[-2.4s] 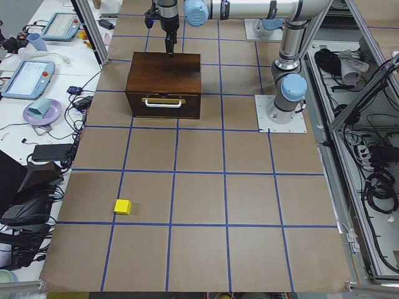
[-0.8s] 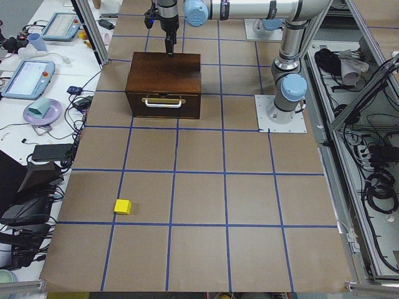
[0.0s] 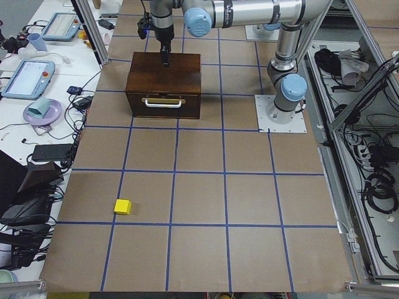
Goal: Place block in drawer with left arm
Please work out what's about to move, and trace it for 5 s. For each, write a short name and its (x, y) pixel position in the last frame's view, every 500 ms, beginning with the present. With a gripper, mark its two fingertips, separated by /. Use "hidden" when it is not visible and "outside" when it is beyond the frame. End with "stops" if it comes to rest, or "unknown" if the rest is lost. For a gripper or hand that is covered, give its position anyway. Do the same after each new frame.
robot's left gripper: (167, 66)/(169, 52) (162, 89)/(165, 73) (159, 109)/(163, 91) (160, 115)/(162, 97) (161, 120)/(162, 102) (162, 121)/(163, 104) (161, 121)/(163, 104) (161, 123)/(163, 106) (160, 127)/(163, 110) stops

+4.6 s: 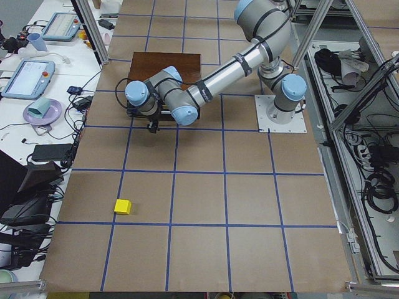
wooden drawer with white handle: (163, 105) (163, 106) (163, 107) (163, 108) (162, 109) (162, 110) (162, 111) stops
robot's left gripper: (158, 129)/(162, 112) (158, 129)/(163, 113) (156, 131)/(162, 114) (154, 133)/(160, 116) (153, 136)/(159, 120) (152, 139)/(158, 122) (151, 143)/(158, 126) (149, 146)/(157, 129) (143, 154)/(151, 136) (131, 181)/(139, 162) (122, 203)/(129, 183)

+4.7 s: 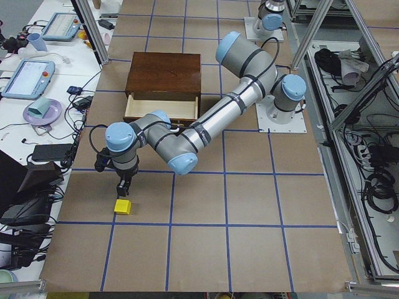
yellow cube block: (123, 207) (123, 207) (123, 207) (123, 203) (124, 188) (125, 172) (134, 144) (143, 116) (150, 102) (154, 102) (159, 103)
robot's left gripper: (127, 192)/(135, 173) (120, 208)/(127, 189) (119, 214)/(126, 195) (120, 216)/(125, 198) (119, 211)/(123, 200) (122, 178)/(125, 166) (133, 124)/(135, 113) (143, 108)/(144, 98) (154, 112)/(154, 102) (159, 115)/(158, 106) (157, 111)/(158, 97)

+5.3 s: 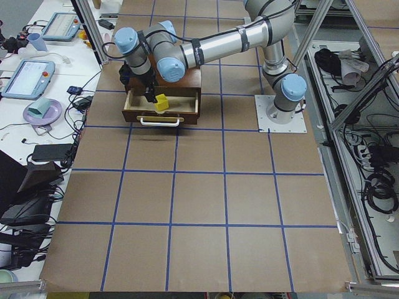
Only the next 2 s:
robot's left gripper: (156, 102)/(157, 86) (157, 87)/(159, 73) (162, 70)/(162, 57) (170, 57)/(171, 45) (177, 57)/(178, 44)

